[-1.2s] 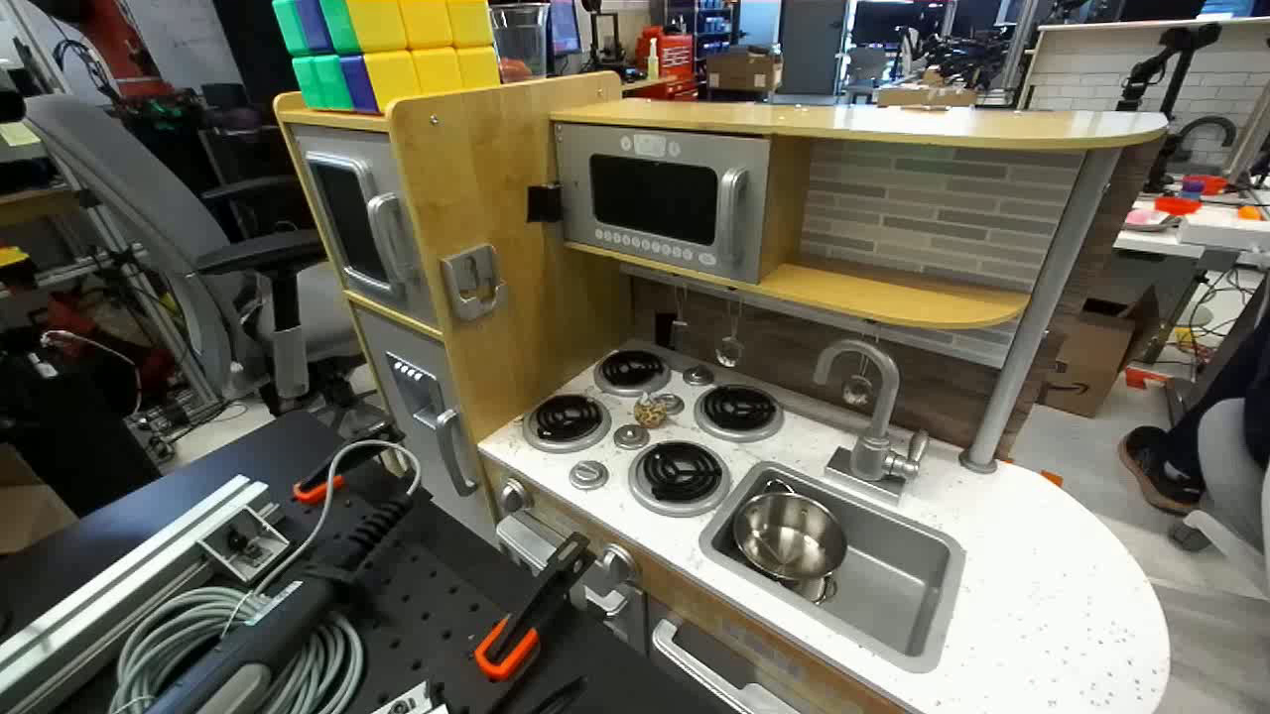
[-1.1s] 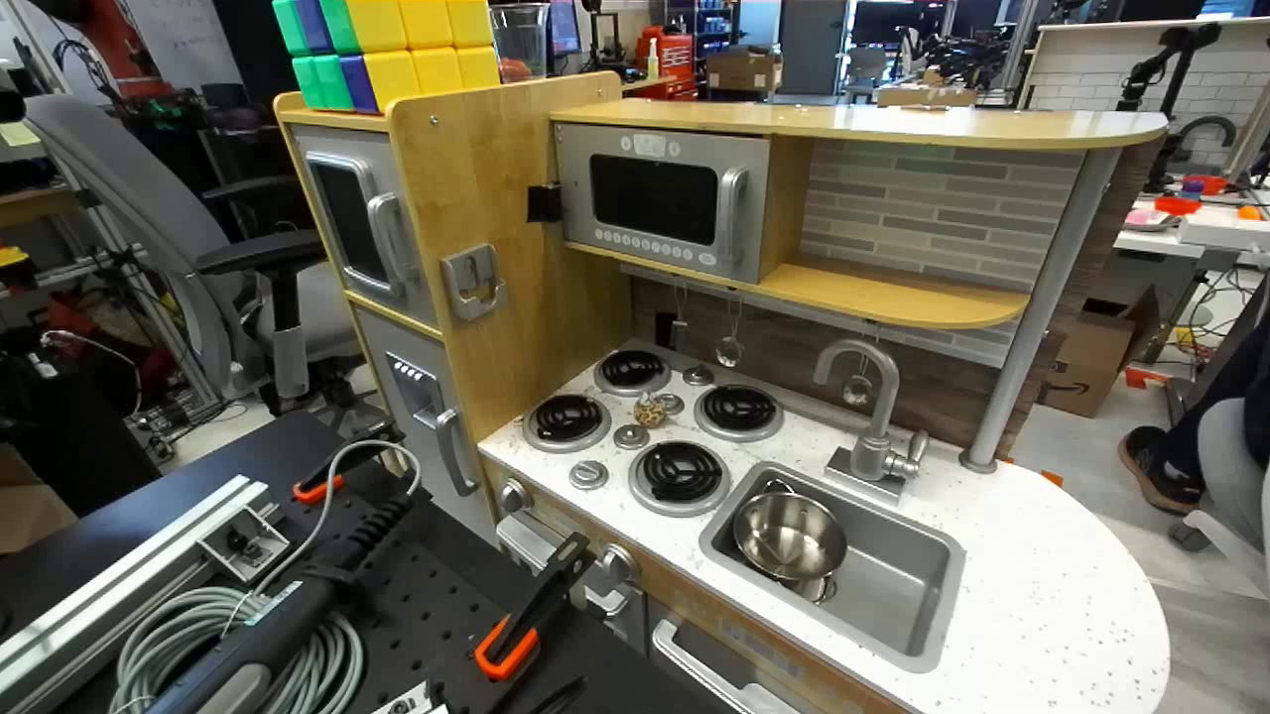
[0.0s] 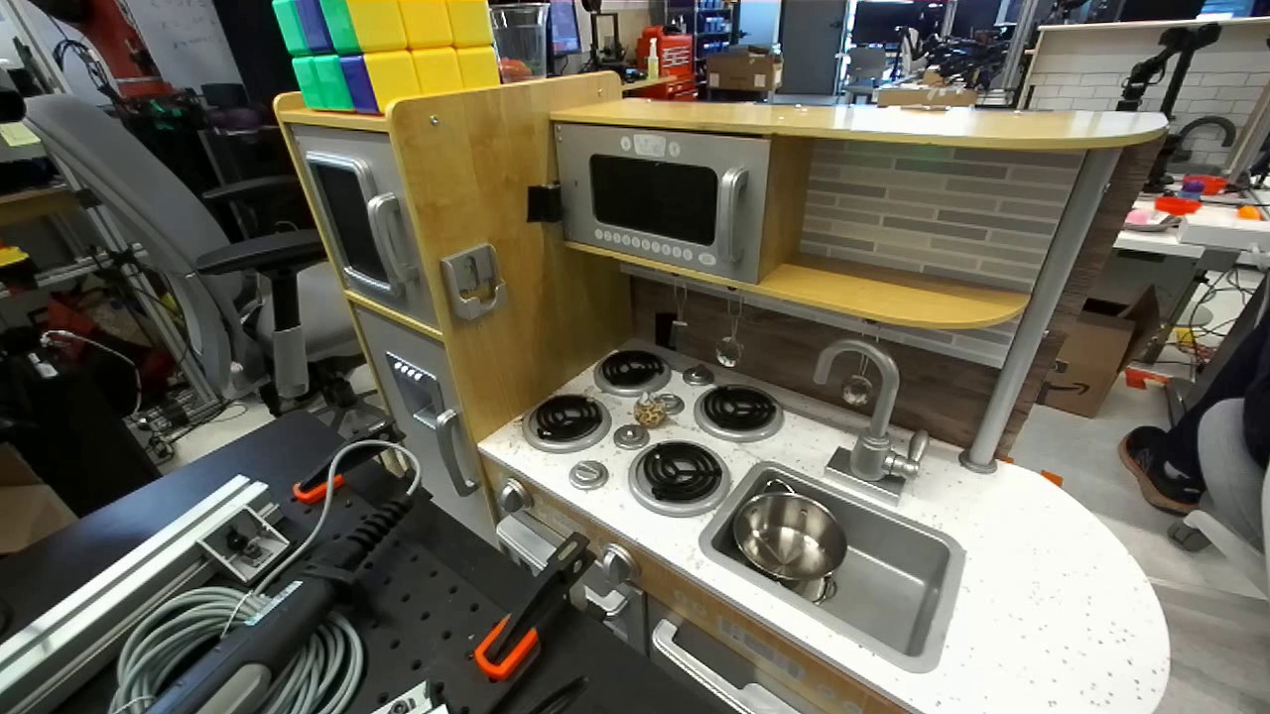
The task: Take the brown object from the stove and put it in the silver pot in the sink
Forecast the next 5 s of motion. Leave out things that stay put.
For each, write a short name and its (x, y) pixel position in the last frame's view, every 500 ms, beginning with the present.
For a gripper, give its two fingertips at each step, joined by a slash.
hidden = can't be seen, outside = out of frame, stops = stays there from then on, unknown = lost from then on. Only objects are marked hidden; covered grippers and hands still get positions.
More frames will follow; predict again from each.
gripper: outside outside (703, 94)/(619, 95) (662, 286)/(608, 265) (657, 301)/(604, 280) (686, 349)/(637, 327) (701, 384)/(657, 365) (687, 409)/(647, 389) (676, 407)/(636, 388) (671, 418)/(639, 403) (659, 422)/(647, 417)

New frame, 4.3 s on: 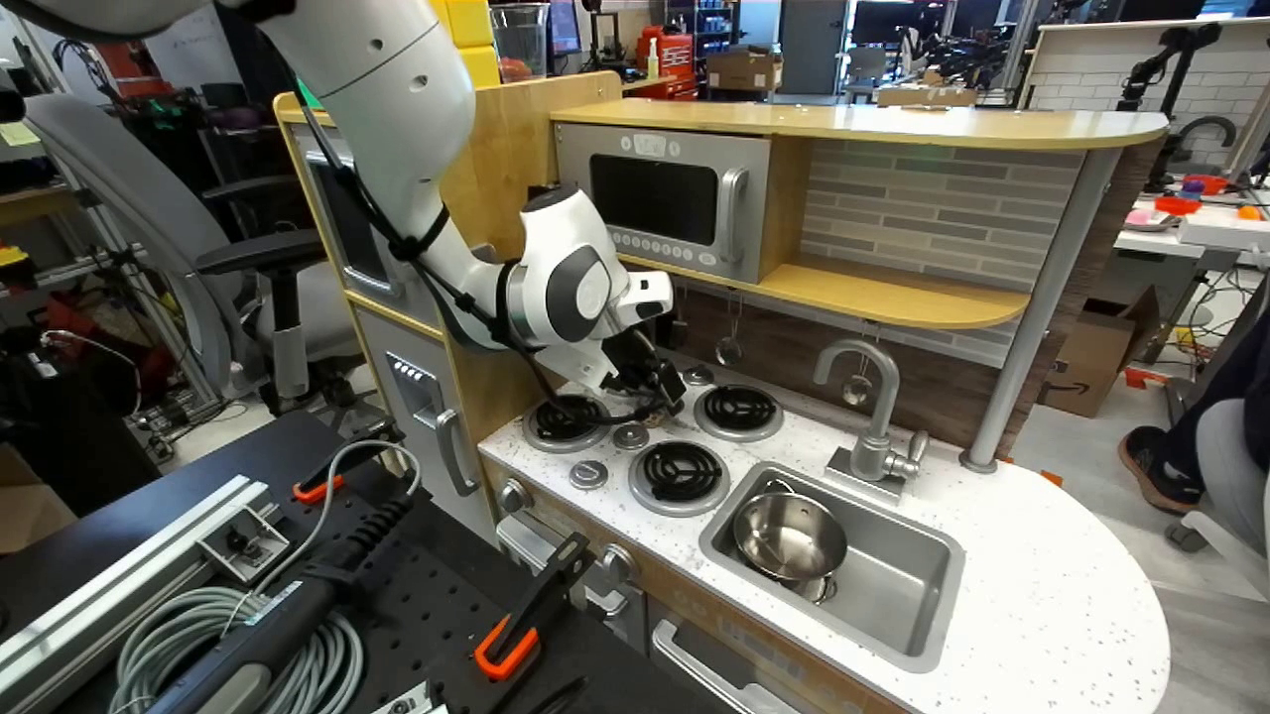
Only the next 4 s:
small brown spotted toy: (649, 413) (650, 399) (650, 386) (660, 383) (703, 422) (747, 462) (783, 480) (783, 526) (778, 563)
gripper: (674, 409)/(636, 391) (664, 426)/(643, 416) (650, 410)/(649, 409) (644, 371)/(643, 371) (708, 438)/(707, 437) (737, 472)/(736, 471) (782, 472)/(781, 471) (781, 455)/(763, 436) (748, 388)/(688, 360)

